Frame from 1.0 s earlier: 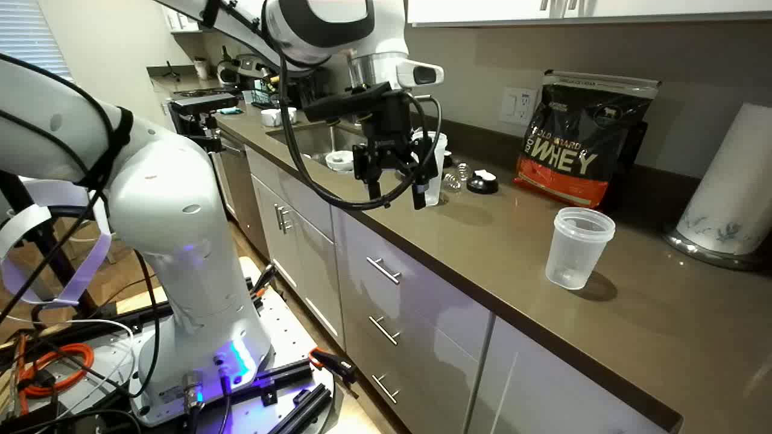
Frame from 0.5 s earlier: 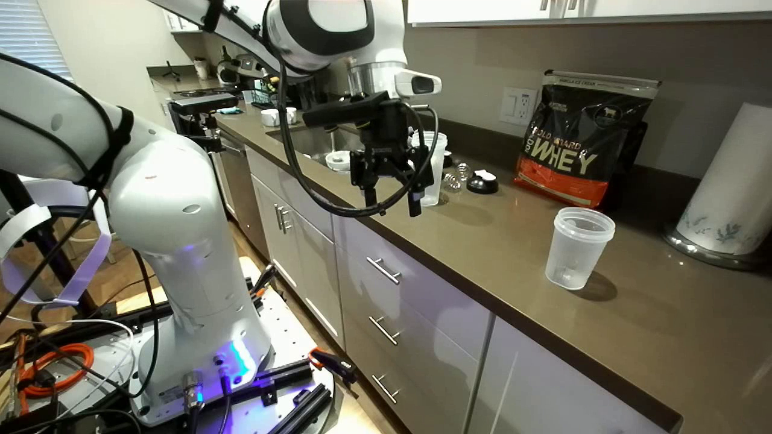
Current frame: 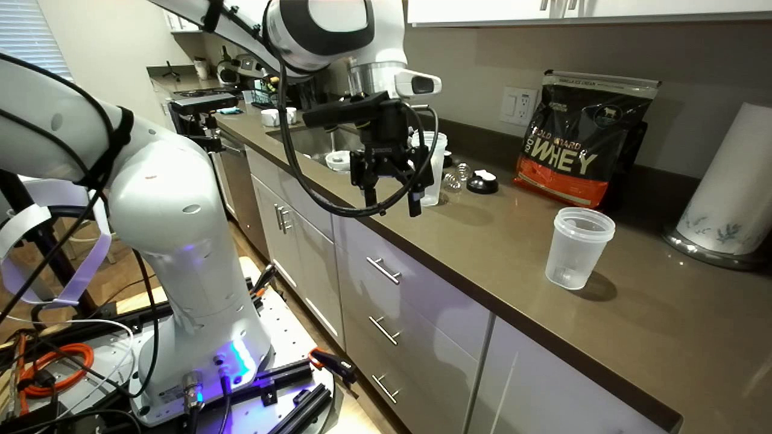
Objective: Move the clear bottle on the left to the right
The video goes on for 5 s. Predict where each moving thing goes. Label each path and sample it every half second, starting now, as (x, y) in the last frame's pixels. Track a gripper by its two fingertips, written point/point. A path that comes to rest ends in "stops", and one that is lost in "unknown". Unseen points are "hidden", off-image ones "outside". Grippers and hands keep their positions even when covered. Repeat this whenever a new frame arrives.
gripper: (415, 216)/(375, 211) (421, 198)/(381, 197) (434, 168)/(395, 170) (440, 159)/(407, 155) (442, 155)/(410, 150) (440, 154)/(409, 148) (442, 136)/(414, 130) (451, 140)/(427, 131) (448, 154)/(434, 147) (444, 154)/(441, 153) (445, 155)/(442, 154)

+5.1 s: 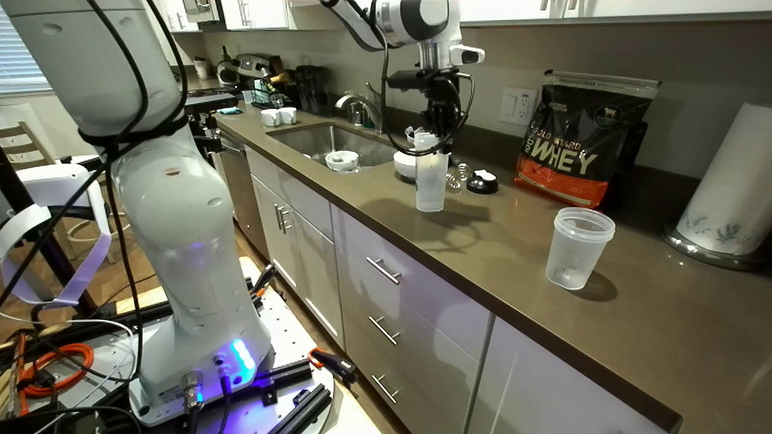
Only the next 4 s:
tall clear shaker bottle: (432, 171) (441, 178) (448, 194) (459, 195) (462, 200) stops
gripper: (447, 153)/(444, 152) (456, 159)/(454, 159) (463, 177)/(461, 176) (474, 179)/(472, 178) (476, 185)/(474, 183) (477, 187)/(473, 183) (481, 179)/(465, 169) (470, 148)/(446, 139) unknown

